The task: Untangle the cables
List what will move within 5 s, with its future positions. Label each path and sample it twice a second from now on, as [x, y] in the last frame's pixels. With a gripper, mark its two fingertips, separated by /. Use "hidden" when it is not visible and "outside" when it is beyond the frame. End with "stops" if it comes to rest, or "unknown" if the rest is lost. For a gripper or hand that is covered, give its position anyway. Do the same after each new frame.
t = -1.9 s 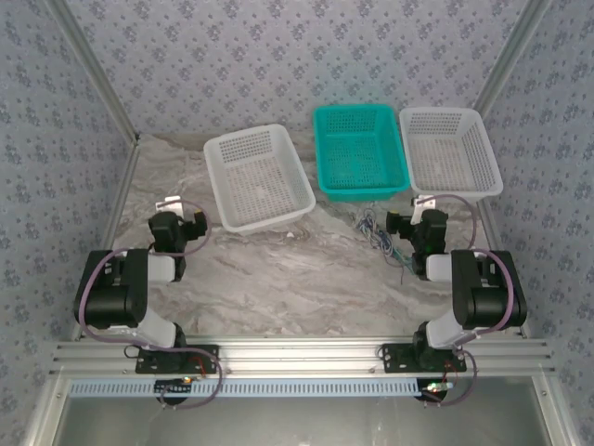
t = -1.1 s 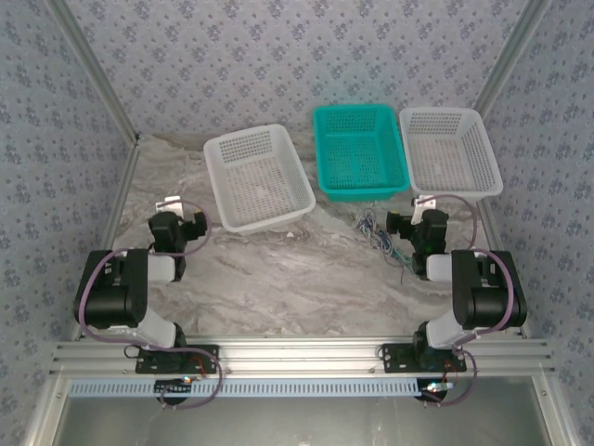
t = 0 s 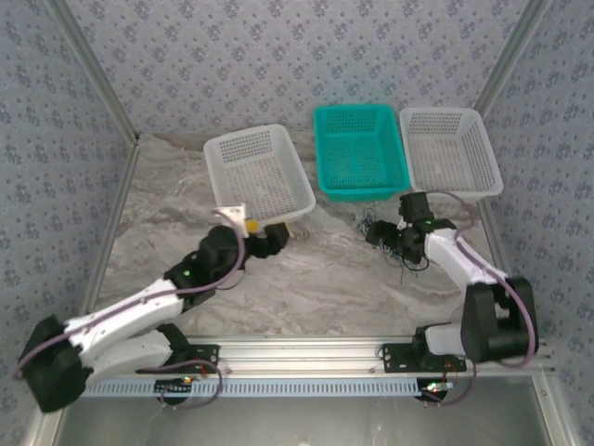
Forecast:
bundle of green, white and purple cables: [380, 238] [378, 236] [353, 212] [330, 230] [316, 229] [328, 242] [328, 230] [334, 228] [331, 228] [334, 228] [334, 221]
thin dark purple cable: [380, 240] [377, 238] [353, 214] [329, 230] [315, 226] [327, 239] [327, 227] [333, 226] [332, 227] [334, 226] [333, 219]
robot's left gripper: [256, 222]/[283, 221] [296, 213]/[323, 215] [309, 219]/[332, 212] [318, 210]/[318, 210] [300, 207]/[301, 207] [314, 214]/[315, 215] [312, 209]/[321, 211] [326, 207]/[326, 207] [300, 208]/[301, 208] [292, 219]/[307, 229] [298, 222]/[317, 226]
robot's right gripper: [372, 238]/[400, 251] [378, 248]/[379, 248] [359, 226]/[359, 226] [334, 234]/[334, 234] [362, 216]/[387, 218] [321, 224]/[338, 221] [320, 220]/[321, 220] [329, 212]/[330, 212] [349, 210]/[351, 210] [344, 215]/[345, 215] [340, 212]/[341, 212]

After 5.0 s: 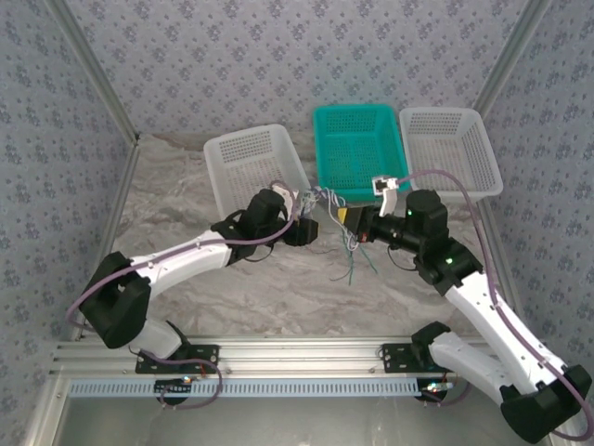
bundle of green, white and purple cables: [334, 221] [328, 229] [305, 256] [319, 275] [325, 272] [327, 271] [333, 265] [339, 256] [338, 259] [337, 262] [301, 257]
thin dark purple cable: [333, 219] [331, 229] [307, 258] [321, 277] [327, 273] [327, 270] [332, 266] [338, 261] [333, 258] [329, 255] [293, 250]
robot's left gripper: [297, 223]/[315, 226] [271, 212]/[272, 212] [290, 223]/[290, 224] [310, 228]/[311, 228] [310, 226]/[311, 227] [309, 224]/[309, 224] [287, 214]/[300, 223] [294, 215]/[310, 233] [308, 209]/[316, 222] [302, 202]/[302, 202] [291, 195]/[291, 195]
robot's right gripper: [341, 211]/[342, 211] [368, 208]/[369, 208] [355, 246]/[380, 254] [310, 253]/[323, 236] [304, 242]/[315, 229] [311, 230]/[313, 227] [334, 213]/[335, 213] [333, 219]/[333, 218] [324, 228]/[324, 228] [328, 226]/[328, 225] [351, 237]/[368, 234]

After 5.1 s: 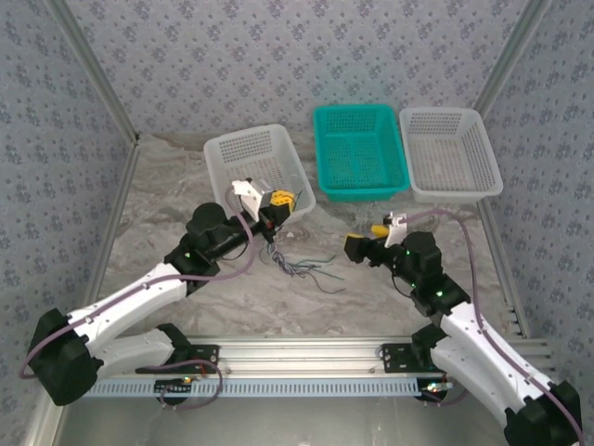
bundle of green, white and purple cables: [289, 255] [312, 258] [330, 249] [345, 242] [351, 238] [347, 238] [338, 241] [329, 243] [335, 242] [351, 236] [358, 233]
thin dark purple cable: [282, 249] [305, 252] [301, 229] [294, 204] [286, 172] [279, 146] [284, 165] [289, 184] [303, 197] [333, 216] [349, 211]
robot's left gripper: [293, 196]/[293, 197] [301, 198]/[301, 198] [270, 170]/[271, 170] [214, 145]/[214, 145] [211, 84]/[211, 84] [219, 24]/[220, 24] [286, 113]/[286, 114] [268, 103]/[269, 103] [215, 128]/[227, 129] [252, 212]/[270, 215] [314, 226]/[329, 228]
robot's right gripper: [347, 235]/[371, 229] [285, 247]/[305, 222] [293, 232]/[299, 227] [323, 239]/[331, 236] [337, 239]/[350, 237] [330, 241]/[359, 238] [316, 224]/[341, 205] [276, 214]/[293, 201] [301, 190]/[302, 190] [347, 162]/[348, 162] [348, 156]/[349, 156]

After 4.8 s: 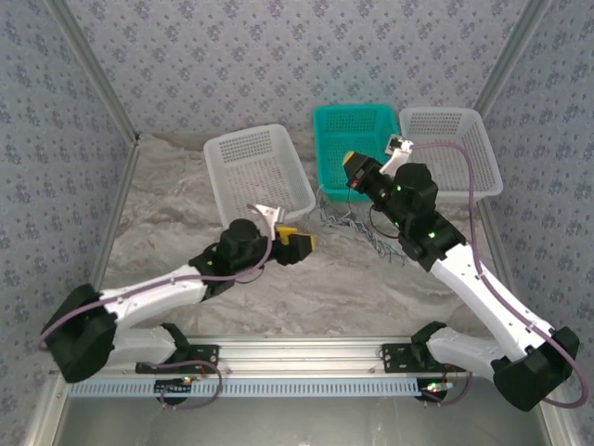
bundle of green, white and purple cables: [360, 230] [355, 238] [355, 240] [340, 242] [325, 244] [313, 242] [288, 242] [247, 262] [238, 270] [238, 273] [238, 275]
thin dark purple cable: [349, 210] [348, 212] [348, 206] [357, 208] [366, 209] [376, 210] [380, 212] [370, 211] [357, 198] [323, 172] [289, 146]
white plastic basket: [259, 178] [259, 178] [259, 178] [255, 177] [251, 175] stops
robot's left gripper: [296, 231]/[313, 237] [330, 237]/[342, 231] [340, 220]/[347, 213] [349, 207]/[353, 204] [330, 219]/[330, 219] [290, 227]/[290, 227] [263, 242]/[263, 242] [223, 257]/[223, 257] [221, 268]/[223, 267] [223, 267]/[229, 265] [210, 251]/[238, 243]
robot's right gripper: [348, 155]/[349, 155] [348, 155]/[348, 155] [348, 156]/[348, 156] [345, 157]/[345, 157] [383, 159]/[383, 160] [444, 168]/[445, 169] [468, 176]/[469, 177] [460, 170]/[461, 171] [468, 139]/[468, 140] [418, 97]/[419, 98] [347, 28]/[347, 28]

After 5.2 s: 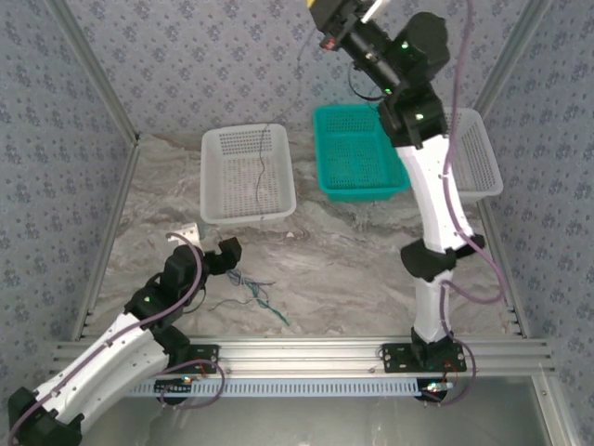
thin dark purple cable: [277, 121] [273, 121] [265, 141] [272, 160] [274, 164] [269, 134] [268, 101] [262, 139] [255, 177] [252, 182] [254, 184]
robot's left gripper: [203, 246]/[233, 239] [205, 250]/[234, 245] [228, 188]/[260, 192] [254, 136]/[273, 140] [264, 119]/[264, 119] [267, 58]/[267, 58] [245, 9]/[245, 9] [221, 94]/[221, 94] [221, 135]/[244, 136] [271, 149]/[291, 159] [258, 165]/[276, 181]
robot's right gripper: outside [249, 28]/[250, 28] [233, 70]/[233, 70] [236, 68]/[236, 68] [287, 111]/[295, 116] [341, 155]/[364, 166] [344, 191]/[367, 202] [344, 201]/[368, 211] [340, 204]/[364, 215] [342, 206]/[367, 217] [346, 210]/[371, 220]

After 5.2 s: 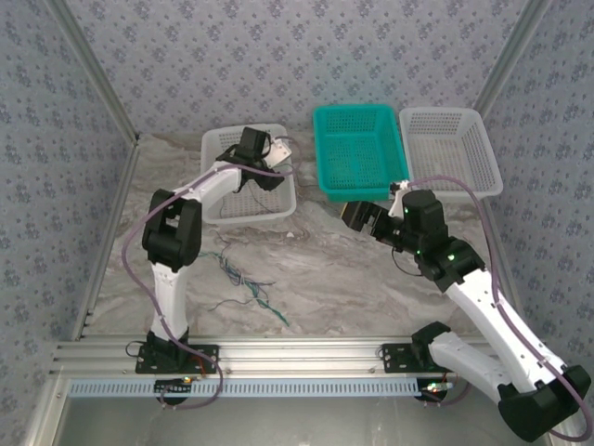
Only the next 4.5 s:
bundle of green, white and purple cables: [236, 276] [236, 276] [236, 276] [236, 276] [236, 276] [236, 276] [243, 275] [253, 267] [258, 259] [259, 263]
thin dark purple cable: [255, 184] [253, 181] [246, 177] [241, 182] stops
robot's left gripper: [262, 159]/[277, 177] [269, 164]/[269, 164] [227, 131]/[227, 131] [217, 148]/[242, 156] [193, 209]/[219, 198] [189, 257]/[213, 242] [189, 260]/[211, 244] [205, 236]/[224, 224] [201, 213]/[222, 206] [214, 217]/[235, 209]
robot's right gripper: [345, 210]/[371, 221] [343, 211]/[369, 222] [340, 212]/[367, 223] [338, 211]/[365, 221] [275, 269]/[305, 258] [240, 288]/[259, 276] [248, 289]/[249, 289] [262, 272]/[262, 271] [276, 269]/[277, 269] [276, 273]/[277, 272]

